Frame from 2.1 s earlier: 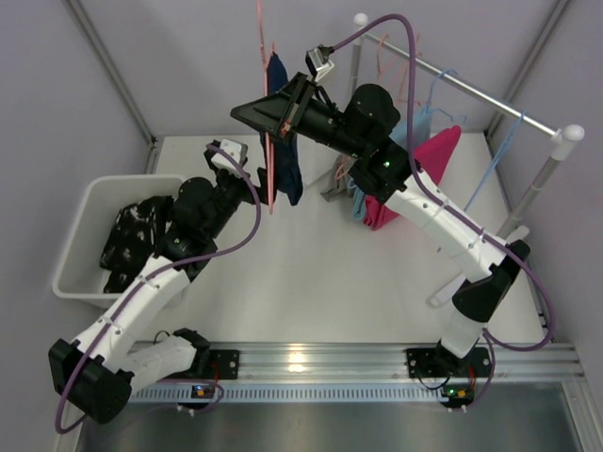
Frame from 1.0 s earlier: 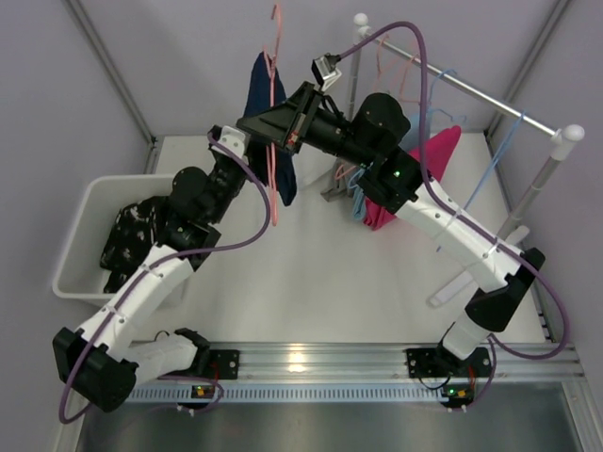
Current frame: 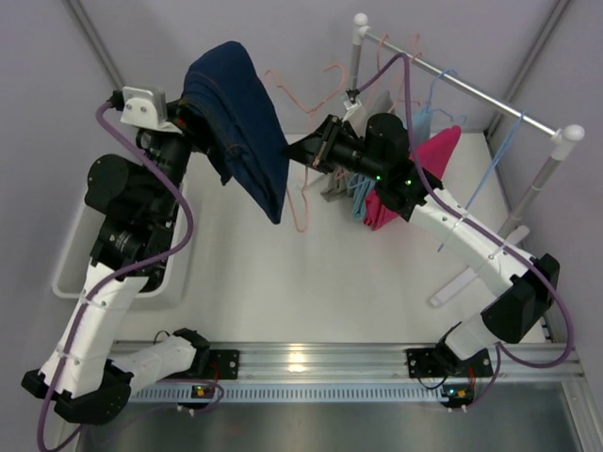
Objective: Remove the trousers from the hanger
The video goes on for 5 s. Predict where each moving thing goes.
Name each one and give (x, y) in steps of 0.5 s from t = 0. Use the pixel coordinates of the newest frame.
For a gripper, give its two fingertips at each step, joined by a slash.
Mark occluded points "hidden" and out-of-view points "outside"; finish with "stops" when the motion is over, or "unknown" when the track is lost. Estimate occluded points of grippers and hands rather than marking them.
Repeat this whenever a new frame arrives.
dark blue jeans: (239, 124) (142, 106) (75, 240) (85, 259) (142, 231) (148, 231) stops
pink wire hanger: (298, 138) (304, 153) (300, 141) (301, 140) (345, 143) (462, 161) (457, 212) (442, 185) (473, 169) stops
robot's left gripper: (203, 89)/(207, 89) (93, 80)/(98, 80) (37, 219)/(41, 216) (66, 229)/(69, 228) (115, 200)/(144, 194) (112, 183)/(152, 175) (104, 172)/(147, 164) (99, 169)/(144, 162) (103, 168)/(148, 162) stops
robot's right gripper: (282, 151)/(282, 151) (279, 161)/(279, 161) (275, 152)/(276, 152) (276, 151)/(276, 151) (316, 151)/(317, 151) (427, 173)/(427, 173) (420, 208)/(420, 208) (420, 173)/(421, 173) (456, 154)/(456, 155) (438, 158)/(448, 176) (442, 175)/(463, 194)

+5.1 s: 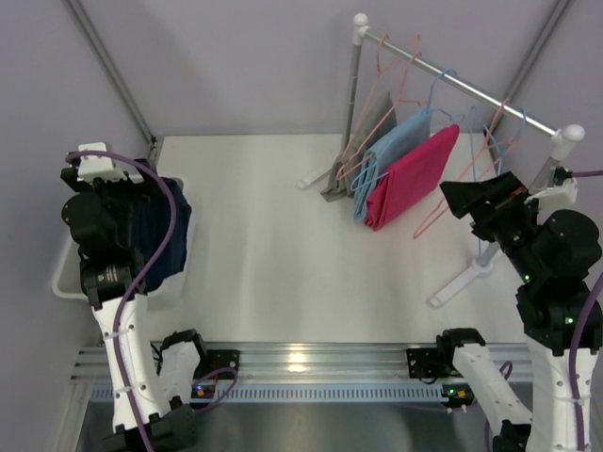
pink wire hanger: (473, 171) (468, 171) (478, 162) (482, 158) (479, 158) (479, 160) (476, 168) (476, 168) (474, 169) (473, 172) (480, 171)
magenta trousers: (410, 178) (410, 178) (410, 178) (410, 178) (410, 178) (409, 181) (407, 183) (409, 167) (389, 180) (340, 212) (256, 241)
blue wire hanger: (415, 139) (415, 139) (415, 139) (415, 139) (415, 139) (418, 143) (422, 149) (421, 147) (406, 174) (369, 200) (305, 189)
robot's left gripper: (107, 167)/(151, 161) (108, 167)/(152, 160) (109, 167)/(152, 160) (110, 169)/(153, 162) (114, 176)/(156, 168) (112, 176)/(155, 170) (113, 176)/(155, 169) (108, 172)/(152, 165) (109, 174)/(154, 168) (114, 186)/(161, 183) (120, 196)/(166, 193)
robot's right gripper: (444, 181)/(467, 199) (433, 174)/(453, 183) (386, 146)/(399, 155) (393, 132)/(402, 140) (390, 124)/(397, 131) (388, 126)/(389, 127) (401, 139)/(402, 139) (392, 131)/(393, 131) (390, 168)/(390, 168) (347, 218)/(347, 217) (297, 211)/(297, 210)

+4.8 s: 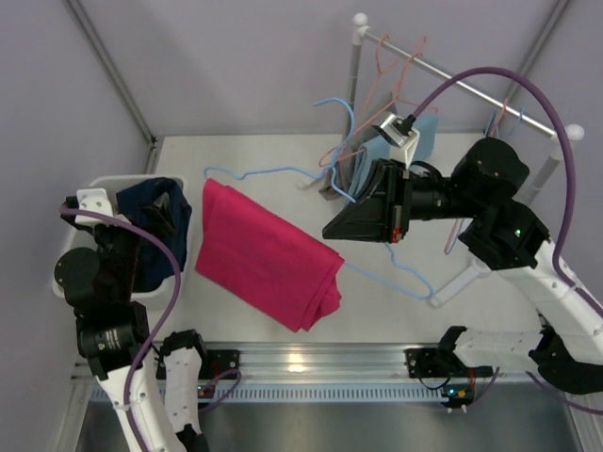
pink wire hanger: (478, 177) (484, 162) stops
magenta trousers: (268, 256) (244, 206) (291, 143) (257, 110) (310, 114) (287, 105) (293, 109) (293, 112) (285, 114) stops
blue wire hanger: (325, 207) (272, 154) (276, 106) (271, 86) (286, 81) (281, 86) (281, 87) (279, 89) (271, 95) stops
robot's left gripper: (117, 196)/(164, 192) (135, 193)/(180, 197) (180, 176)/(212, 189) (239, 201)/(266, 228) (267, 197)/(297, 219) (270, 174)/(298, 186) (248, 153)/(266, 157) (258, 144)/(282, 155) (267, 143)/(292, 156) (259, 135)/(281, 145) (254, 138)/(279, 150)
robot's right gripper: (323, 232)/(322, 231) (247, 158)/(247, 158) (240, 101)/(240, 101) (239, 72)/(239, 72) (249, 66)/(249, 66) (250, 66)/(251, 66) (245, 69)/(246, 69) (242, 70)/(243, 70) (235, 76)/(235, 76) (234, 76)/(235, 76) (240, 69)/(241, 69)

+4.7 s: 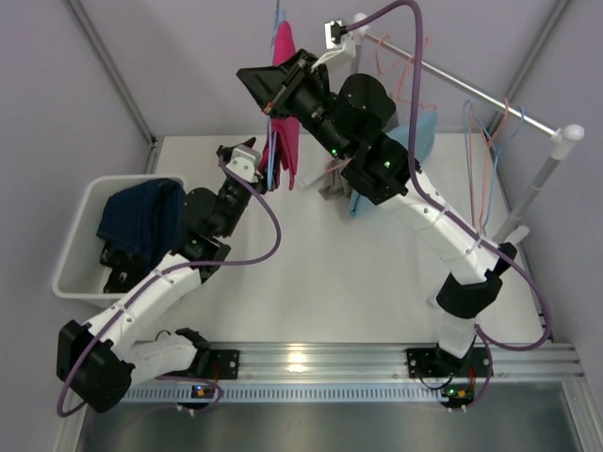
magenta trousers: (283, 109) (285, 111) (284, 118) (274, 145) (242, 128) (152, 121) (78, 208) (106, 261) (141, 253) (155, 250) (156, 250)
blue wire hanger: (273, 94) (274, 95) (286, 100) (292, 121) (288, 146) (280, 162) (268, 167) (264, 158) (363, 143) (477, 156) (451, 175)
robot's left gripper: (256, 138)/(281, 150) (256, 137)/(282, 149) (269, 136)/(273, 138) (256, 131)/(259, 133) (225, 77)/(229, 78) (95, 32)/(100, 31) outside (52, 210)/(55, 208) (113, 197)/(136, 191) (104, 180)/(147, 168) (95, 164)/(140, 152)
robot's right gripper: (238, 71)/(239, 71) (239, 70)/(240, 70) (243, 76)/(244, 77) (285, 112)/(286, 112) (280, 143)/(280, 143) (261, 169)/(261, 169) (249, 172)/(250, 172) (245, 166)/(245, 166) (298, 131)/(298, 131) (443, 167)/(443, 167) (421, 177)/(421, 177)

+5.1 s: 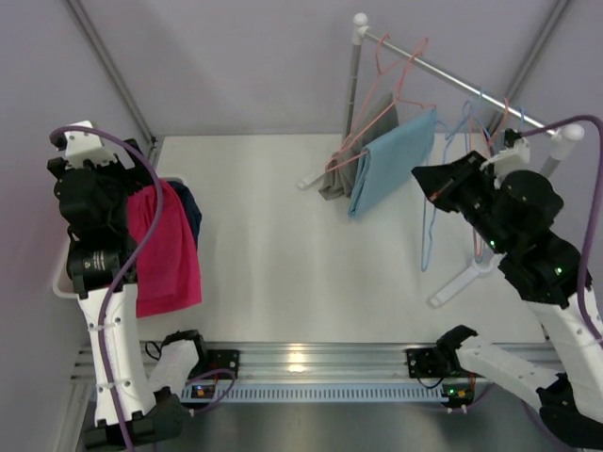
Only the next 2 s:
blue wire hanger: (447, 176) (440, 135) (445, 154) (437, 146) (454, 155)
robot's left gripper: (95, 164)/(140, 152) (86, 156)/(134, 144) (92, 156)/(138, 145) (114, 148)/(159, 144) (154, 173)/(190, 172)
robot's right gripper: (416, 168)/(416, 168) (415, 130)/(416, 131) (417, 149)/(417, 149) (405, 162)/(433, 180) (410, 184)/(439, 184)

